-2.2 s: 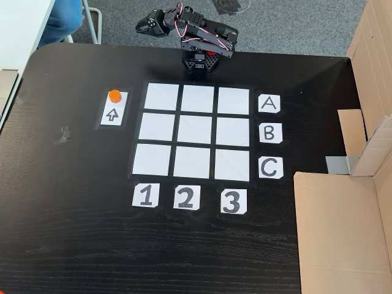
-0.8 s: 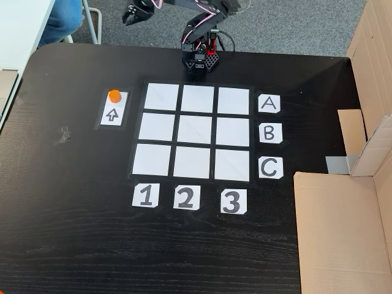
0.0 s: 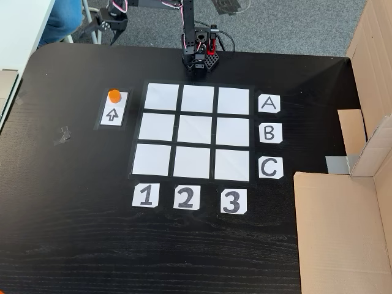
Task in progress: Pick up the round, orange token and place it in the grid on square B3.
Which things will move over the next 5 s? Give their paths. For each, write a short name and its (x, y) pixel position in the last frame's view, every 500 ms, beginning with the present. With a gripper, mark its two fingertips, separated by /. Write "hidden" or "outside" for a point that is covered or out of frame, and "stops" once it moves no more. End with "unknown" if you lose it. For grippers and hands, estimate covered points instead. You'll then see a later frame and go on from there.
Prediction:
round orange token: (115, 96) (115, 96) (115, 96) (115, 96) (115, 96) (115, 96) (114, 96) (114, 95) (121, 88) (129, 80) (160, 82)
gripper: (110, 42)/(85, 41) (113, 65)/(88, 67) (119, 78)/(95, 84) (121, 85)/(98, 93) (123, 93)/(100, 102) (122, 94)/(99, 102) (121, 92)/(98, 99) (120, 94)/(113, 96) (110, 83)/(103, 84) (122, 74)/(116, 76) (156, 81)/(154, 84)

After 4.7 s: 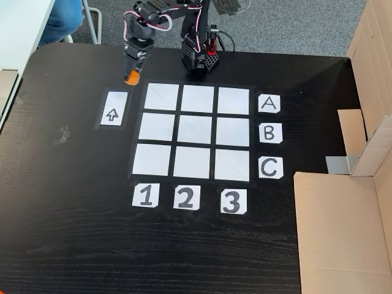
round orange token: (132, 77) (178, 85) (215, 97) (221, 107) (226, 117) (232, 126) stops
gripper: (133, 77)/(129, 79) (176, 85)/(176, 88) (213, 96)/(214, 100) (223, 116)/(224, 121) (228, 122)/(229, 128) (230, 123)/(232, 129) (228, 122)/(231, 142) (212, 114)/(211, 126) (138, 69)/(135, 66) (131, 24)/(131, 24) (135, 28)/(135, 28)

